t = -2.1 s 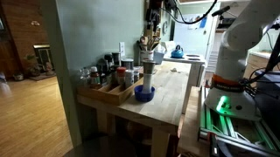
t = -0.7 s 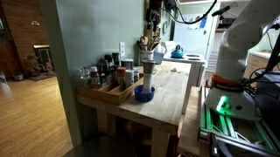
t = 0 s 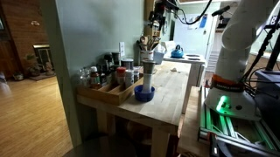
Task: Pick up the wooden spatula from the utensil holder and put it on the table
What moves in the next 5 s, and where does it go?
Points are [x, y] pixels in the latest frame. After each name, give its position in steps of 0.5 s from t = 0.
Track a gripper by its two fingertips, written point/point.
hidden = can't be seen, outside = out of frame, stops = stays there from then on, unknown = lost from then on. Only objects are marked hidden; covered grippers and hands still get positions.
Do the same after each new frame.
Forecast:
gripper: [159, 31]/[152, 29] [159, 31]/[151, 29] [158, 31]/[149, 30] [157, 31]/[148, 30] [155, 35]/[146, 33] [153, 37]/[146, 35] [152, 38]/[144, 36] [151, 40]/[144, 38] [153, 39]/[146, 38] [153, 39]/[146, 37] [150, 39]/[146, 38]

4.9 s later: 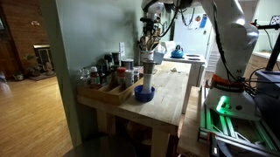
wooden spatula: [148, 50] [148, 49] [148, 47] [150, 44] [153, 37] [156, 29] [157, 28] [157, 30] [160, 38] [163, 45] [161, 48]
gripper: [151, 39]/[146, 38] [149, 39]/[148, 39] [151, 39]/[150, 39] [152, 34]/[151, 34] [155, 24]/[155, 24] [160, 17]/[160, 17] [164, 14]/[163, 14] [160, 18]/[159, 17] [160, 28]/[159, 28] [165, 34]/[164, 34] [163, 35]/[163, 35]

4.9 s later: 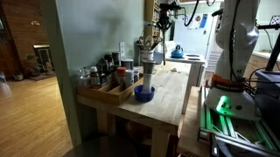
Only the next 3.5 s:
wooden spatula: [164, 45] [154, 54] [154, 62] [152, 65] [151, 67] [152, 70] [153, 72] [154, 74]
gripper: [165, 35]/[164, 35] [155, 42]/[154, 42] [154, 52]/[153, 52] [152, 55]/[152, 55] [152, 57]/[148, 56] [156, 55]/[148, 52] [163, 36]/[155, 35] [162, 22]/[156, 20]

